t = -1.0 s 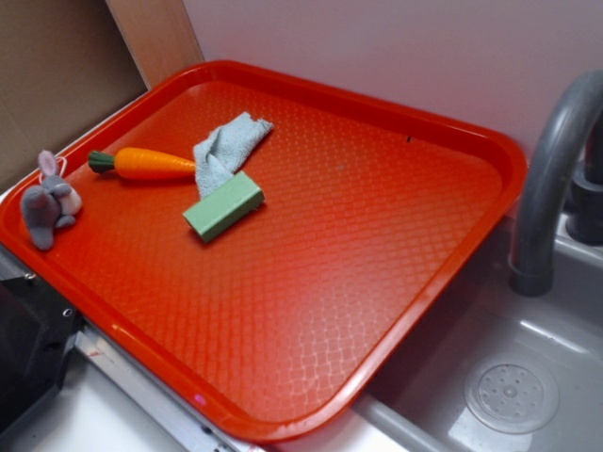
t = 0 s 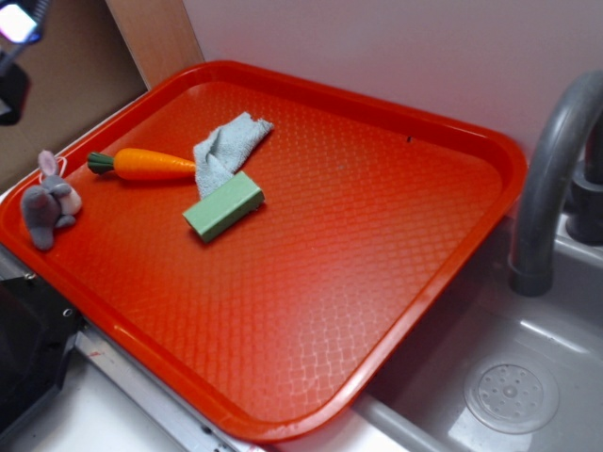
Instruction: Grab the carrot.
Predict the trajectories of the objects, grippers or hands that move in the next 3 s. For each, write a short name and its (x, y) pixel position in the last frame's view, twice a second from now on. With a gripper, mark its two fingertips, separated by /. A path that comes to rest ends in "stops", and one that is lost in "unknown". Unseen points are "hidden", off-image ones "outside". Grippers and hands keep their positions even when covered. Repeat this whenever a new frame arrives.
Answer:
orange toy carrot: (142, 165) (142, 165) (142, 165) (142, 165) (142, 169) (142, 170) (134, 126)
robot's right gripper: (39, 28)/(31, 88) (112, 29)/(89, 81) (132, 73)/(111, 122) (142, 115)/(122, 160) (154, 153)/(133, 195) (162, 164)/(144, 197) (140, 125)/(134, 161)

